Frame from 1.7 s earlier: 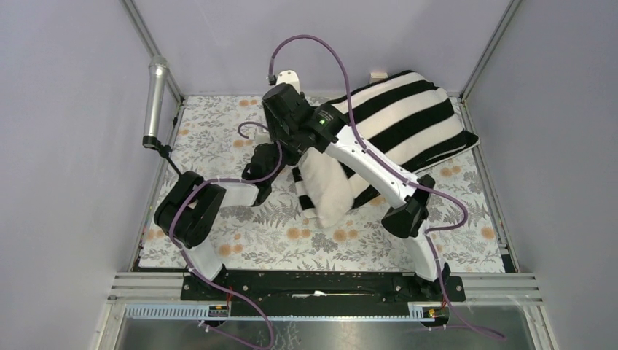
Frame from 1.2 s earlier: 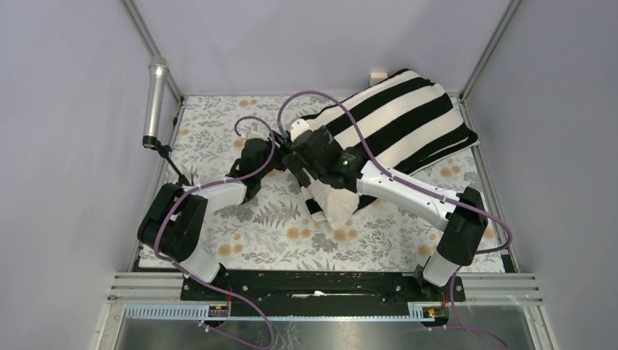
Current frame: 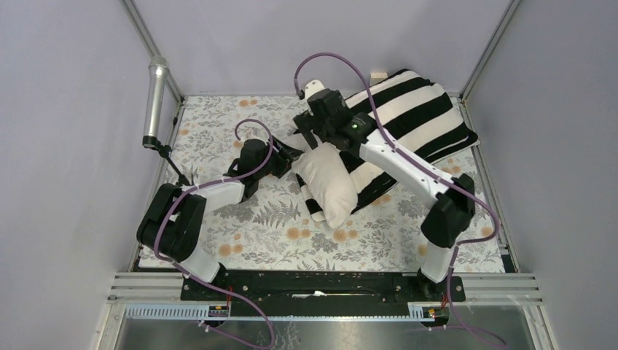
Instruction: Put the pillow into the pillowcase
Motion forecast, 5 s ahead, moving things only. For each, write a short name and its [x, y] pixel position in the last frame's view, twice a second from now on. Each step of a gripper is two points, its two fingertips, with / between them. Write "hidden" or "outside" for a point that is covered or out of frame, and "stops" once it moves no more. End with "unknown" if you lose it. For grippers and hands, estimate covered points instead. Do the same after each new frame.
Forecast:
white pillow: [372, 147] [372, 146] [373, 146] [373, 143] [372, 139] [370, 135] [371, 133] stops
robot's left gripper: [295, 162]/[302, 153] [301, 157]/[307, 148] [306, 147]/[307, 147] [307, 144]/[308, 143] [291, 131]/[299, 121] [300, 171]/[305, 165] [321, 168]/[322, 168] [304, 180]/[306, 178] [319, 171]/[331, 162] [332, 166]/[336, 164] [328, 175]/[334, 171]
robot's right gripper: [313, 136]/[337, 119] [309, 168]/[332, 152] [309, 175]/[331, 158] [326, 166]/[328, 165] [329, 143]/[329, 143] [324, 129]/[324, 130] [325, 125]/[325, 125] [334, 123]/[335, 123] [332, 125]/[332, 125] [335, 126]/[335, 126] [335, 121]/[335, 121]

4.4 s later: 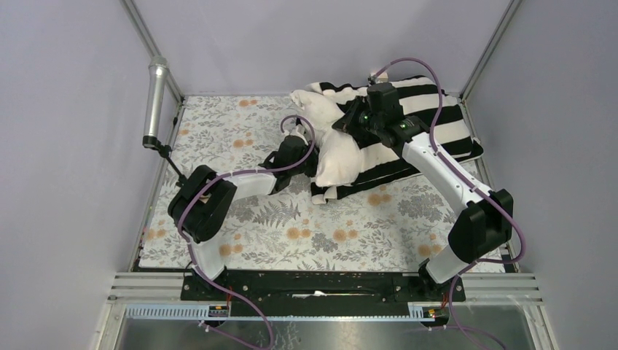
white pillow: [374, 131] [375, 131] [375, 131] [375, 133] [374, 138] [373, 140] [373, 139] [373, 138] [370, 140] [368, 141] [366, 142]
robot's left gripper: [333, 165]/[335, 163] [328, 175]/[334, 171] [333, 170]/[340, 166] [316, 178]/[316, 178] [309, 188]/[309, 188] [312, 181]/[318, 177] [314, 182]/[324, 176] [313, 177]/[313, 177] [301, 180]/[301, 180] [298, 177]/[298, 177] [291, 182]/[291, 182]
robot's right gripper: [335, 126]/[335, 126] [335, 121]/[335, 121] [337, 121]/[337, 121] [343, 126]/[344, 126] [332, 149]/[332, 149] [328, 145]/[329, 145] [329, 142]/[329, 142] [340, 126]/[341, 126] [314, 136]/[330, 137] [290, 172]/[314, 152] [316, 174]/[316, 174]

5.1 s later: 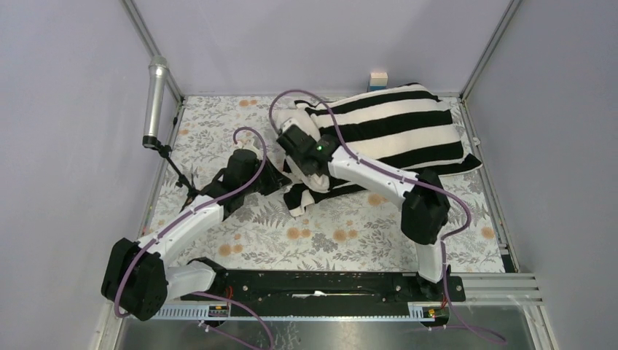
robot's left gripper: [290, 181]/[290, 181] [294, 178]/[294, 178] [297, 178]/[297, 178] [289, 181]/[289, 181] [288, 185]/[288, 185] [287, 164]/[287, 164] [296, 167]/[296, 167] [281, 198]/[281, 198] [271, 196]/[278, 192] [274, 191]/[283, 187] [272, 200]/[273, 200]
robot's right gripper: [314, 163]/[314, 163] [314, 162]/[314, 162] [296, 169]/[302, 169] [287, 158]/[298, 156] [296, 178]/[296, 178] [303, 160]/[303, 160] [293, 166]/[294, 166] [290, 184]/[291, 184] [287, 187]/[287, 187] [287, 186]/[287, 186] [290, 187]/[292, 186]

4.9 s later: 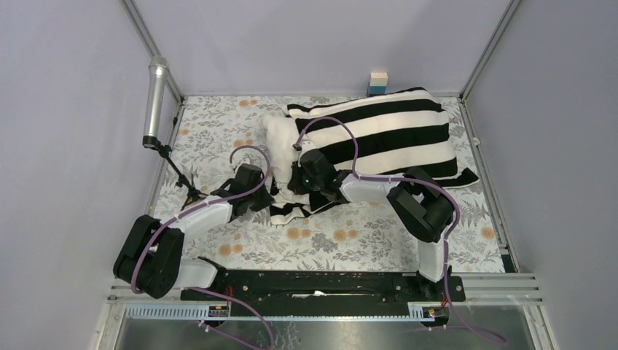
white pillow: [359, 147] [360, 148] [363, 146] [366, 144] [366, 142] [365, 139] [370, 139] [374, 141] [376, 141] [374, 142] [364, 145]
black and white striped pillowcase: [372, 149] [372, 150] [374, 149] [376, 149] [376, 146] [376, 142] [381, 142] [384, 144] [386, 144] [385, 145] [375, 148]
robot's left gripper: [273, 200]/[273, 200] [271, 198]/[271, 198] [270, 195]/[270, 194] [273, 193]/[273, 193] [276, 186]/[276, 186] [294, 117]/[295, 117] [272, 167]/[272, 166] [287, 168]/[289, 167] [296, 175]/[305, 168] [305, 172]/[305, 172] [284, 169]/[284, 169]
robot's right gripper: [291, 186]/[291, 186] [279, 195]/[298, 183] [301, 188]/[301, 188] [301, 182]/[301, 182] [304, 173]/[304, 173] [289, 167]/[289, 167] [302, 161]/[302, 161] [306, 162]/[306, 162] [306, 160]/[306, 160] [309, 155]/[309, 155] [288, 162]/[288, 162]

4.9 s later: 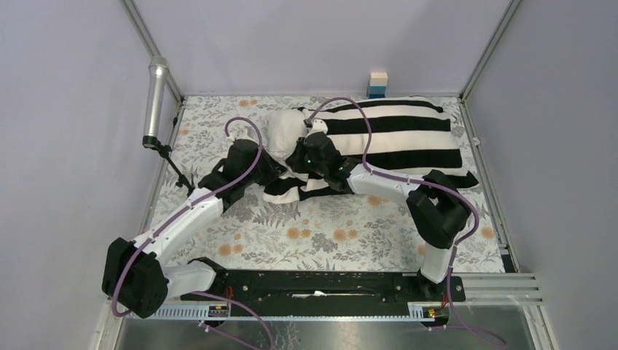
white pillow: [364, 145] [360, 147] [361, 146] [359, 147] [356, 149] [358, 148] [361, 148] [361, 148] [359, 151] [353, 157] [348, 162]
black and white striped pillowcase: [376, 148] [372, 150] [373, 149] [371, 150] [369, 151] [370, 151] [372, 151] [372, 151] [370, 154] [365, 160] [360, 166]
robot's left gripper: [286, 168]/[286, 168] [280, 172]/[280, 172] [280, 168]/[280, 168] [281, 168]/[281, 168] [280, 171]/[280, 171] [281, 169]/[281, 169] [287, 179]/[287, 179] [283, 183]/[284, 183] [280, 185]/[280, 185] [275, 194]/[275, 193] [286, 190]/[286, 190]
robot's right gripper: [290, 161]/[290, 161] [282, 171]/[287, 170] [275, 162]/[291, 157] [290, 160]/[296, 158] [285, 177]/[290, 175] [284, 176]/[297, 170] [287, 186]/[303, 177] [280, 158]/[289, 155] [283, 168]/[303, 155] [296, 192]/[297, 191] [280, 181]/[281, 181]

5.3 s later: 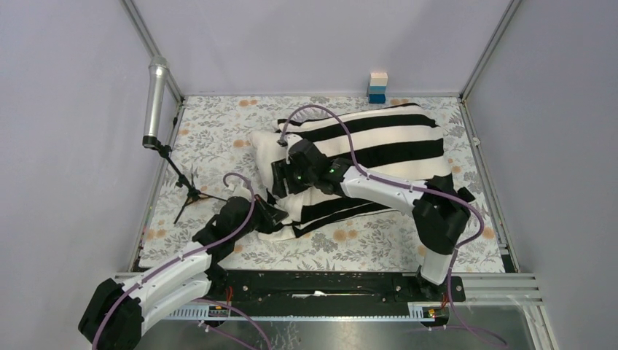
white pillow: [349, 164] [353, 166] [358, 167] [371, 175] [375, 175] [375, 175] [368, 176] [361, 177] [357, 174] stops
black and white striped pillowcase: [360, 167] [365, 167] [367, 168] [381, 173] [383, 173] [383, 173] [377, 173] [370, 173] [366, 172] stops
robot's left gripper: [287, 213]/[287, 213] [284, 215]/[284, 215] [284, 217]/[284, 217] [278, 199]/[283, 195] [289, 197]/[297, 193] [303, 200]/[308, 198] [286, 172]/[286, 172] [276, 172]/[276, 172] [275, 179]/[276, 179] [285, 176]/[285, 175] [287, 164]/[287, 164]
robot's right gripper: [274, 192]/[290, 185] [252, 147]/[276, 131] [281, 157]/[281, 156] [306, 161]/[307, 161] [305, 166]/[305, 166] [304, 167]/[305, 166] [306, 180]/[306, 180] [290, 181]/[290, 181] [288, 162]/[288, 162] [278, 151]/[292, 149] [281, 155]/[303, 148]

